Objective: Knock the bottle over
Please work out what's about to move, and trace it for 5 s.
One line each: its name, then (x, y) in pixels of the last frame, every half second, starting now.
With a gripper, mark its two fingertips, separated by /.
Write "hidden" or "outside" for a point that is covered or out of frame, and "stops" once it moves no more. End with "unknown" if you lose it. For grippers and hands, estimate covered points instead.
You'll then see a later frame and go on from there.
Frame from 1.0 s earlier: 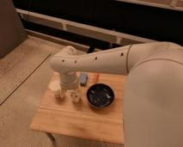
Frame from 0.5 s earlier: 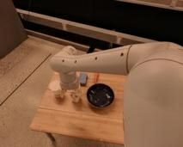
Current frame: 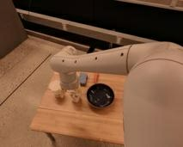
white patterned bottle: (75, 96) (75, 96) (75, 96) (75, 96) (75, 96) (75, 96) (75, 96) (76, 95) (75, 84) (75, 75) (75, 75)
robot's right gripper: (63, 96)/(81, 94) (63, 96)/(81, 94) (63, 96)/(81, 94) (64, 93)/(81, 91) (64, 91)/(81, 90) (68, 91)/(84, 93) (61, 92)/(78, 94) (66, 94)/(82, 95) (89, 81)/(105, 81) (86, 76)/(101, 74) (86, 76)/(101, 74)

